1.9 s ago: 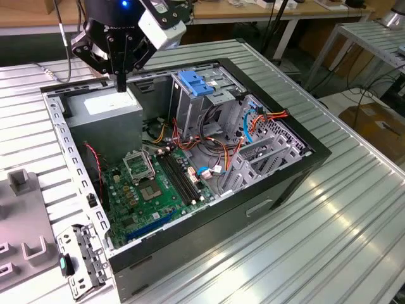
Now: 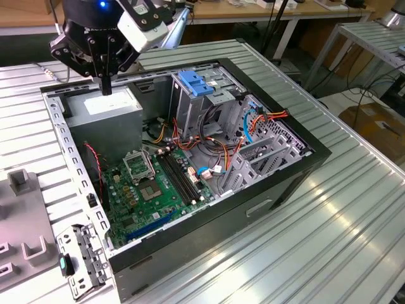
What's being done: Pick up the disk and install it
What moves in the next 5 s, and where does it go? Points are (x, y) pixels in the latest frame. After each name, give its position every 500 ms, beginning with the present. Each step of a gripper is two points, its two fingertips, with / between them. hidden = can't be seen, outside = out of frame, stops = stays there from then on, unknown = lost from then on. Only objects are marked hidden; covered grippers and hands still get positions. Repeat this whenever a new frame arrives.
gripper: (108, 94)/(108, 94) (105, 95)/(105, 95) (102, 95)/(102, 95) (100, 96)/(100, 96) (98, 96)/(97, 96) (94, 97)/(94, 97) (92, 98)/(92, 98) (90, 98)/(89, 99) (87, 99)/(87, 99) (82, 100)/(81, 100) (78, 101)/(78, 101)

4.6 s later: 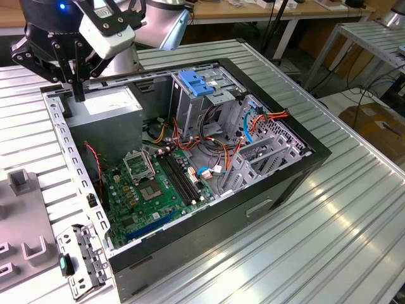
gripper: (81, 101)/(80, 101) (78, 101)/(77, 101) (74, 102)/(73, 102) (71, 103)/(71, 103) (68, 104)/(67, 104) (65, 104)/(65, 104) (62, 105)/(61, 105) (59, 106)/(58, 106) (56, 107)/(55, 107) (52, 108)/(52, 108) (49, 109)/(48, 109)

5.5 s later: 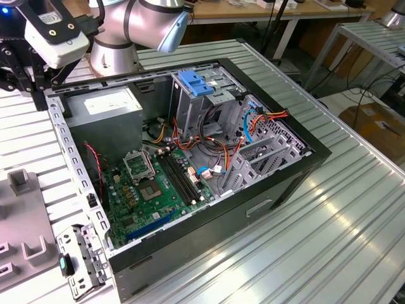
gripper: (44, 110)/(43, 110) (38, 111)/(38, 111) (32, 113)/(32, 113) (26, 114)/(25, 114) (15, 115)/(14, 115) (5, 116)/(4, 116) outside outside outside outside outside

